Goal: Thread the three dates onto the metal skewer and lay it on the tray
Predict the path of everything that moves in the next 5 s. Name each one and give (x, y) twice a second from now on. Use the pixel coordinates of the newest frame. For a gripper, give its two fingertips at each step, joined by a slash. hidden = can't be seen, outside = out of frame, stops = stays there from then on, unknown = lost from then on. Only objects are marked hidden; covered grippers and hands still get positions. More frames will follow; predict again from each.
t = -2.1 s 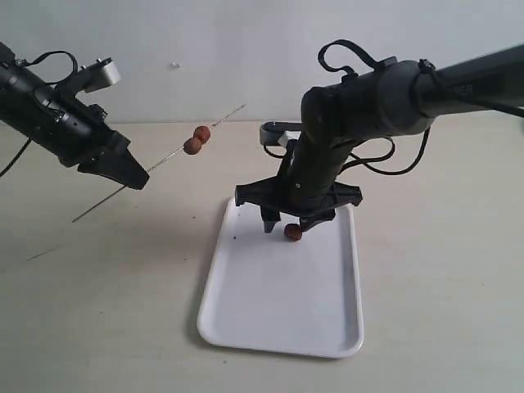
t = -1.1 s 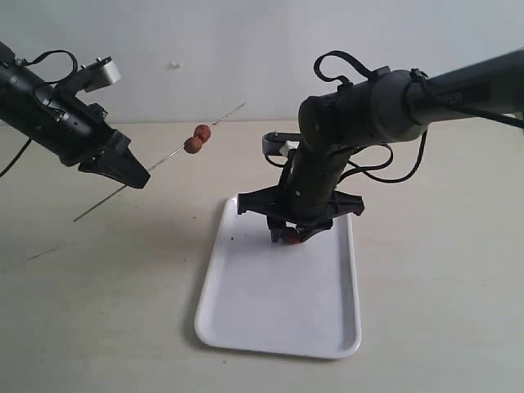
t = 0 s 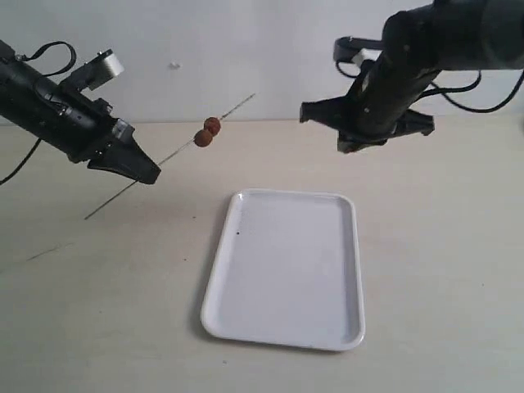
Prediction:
thin metal skewer: (169, 156) (249, 169) (247, 159) (253, 154) (258, 153) (260, 150) (264, 145) (276, 140) (282, 137) (270, 167) (251, 213)
red date: (203, 138) (281, 151) (276, 140) (281, 134) (286, 133) (287, 131) (291, 126) (306, 115) (312, 110) (296, 141) (271, 189)
red date: (212, 126) (291, 138) (284, 127) (289, 121) (294, 120) (296, 117) (300, 112) (314, 101) (320, 96) (302, 128) (275, 177)
red date: hidden (347, 94) (345, 77) (345, 72) (345, 72) (344, 72) (343, 74) (336, 80) (332, 83) (312, 117) (282, 166)
robot's left gripper: (157, 180)/(158, 180) (234, 193)/(235, 193) (233, 185)/(234, 185) (241, 178)/(242, 178) (244, 179)/(245, 179) (245, 178)/(246, 178) (249, 172)/(250, 172) (267, 161)/(268, 162) (277, 154)/(278, 155) (262, 169)/(264, 169) (244, 239)/(245, 239)
robot's right gripper: (338, 151)/(348, 152) (339, 92)/(347, 96) (339, 70)/(348, 75) (338, 67)/(346, 73) (338, 67)/(346, 73) (334, 64)/(349, 75) (333, 67)/(349, 77) (323, 71)/(339, 82) (313, 74)/(342, 92) (326, 10)/(368, 33) outside

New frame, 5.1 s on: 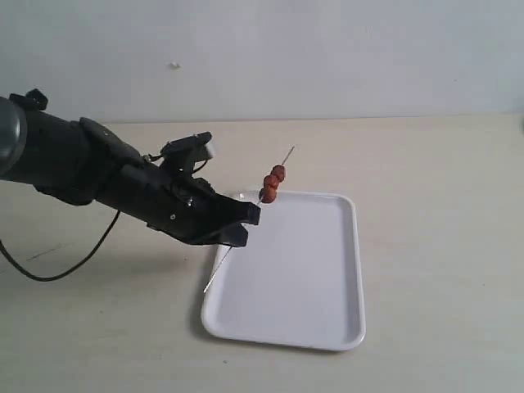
thin metal skewer: (249, 219) (285, 234) (281, 246) (280, 255) (287, 263) (295, 268) (299, 272) stops
red date: (268, 195) (299, 204) (291, 215) (289, 224) (296, 232) (303, 236) stops
red date: (271, 183) (299, 191) (290, 202) (288, 211) (294, 220) (301, 223) stops
red date: (278, 173) (304, 180) (294, 191) (291, 201) (297, 208) (303, 210) stops
robot's left gripper: (248, 242)/(250, 242) (300, 260)/(302, 260) (285, 267)/(287, 267) (284, 282)/(285, 282) (282, 287)/(297, 285) (274, 291)/(308, 285) (270, 271)/(305, 268) (256, 185)/(257, 185) (61, 92)/(62, 92) outside outside
robot's right gripper: outside outside outside/(413, 2) outside/(413, 3) outside/(411, 4) outside/(411, 4) (371, 2)/(409, 6) (380, 4)/(380, 4) outside outside outside

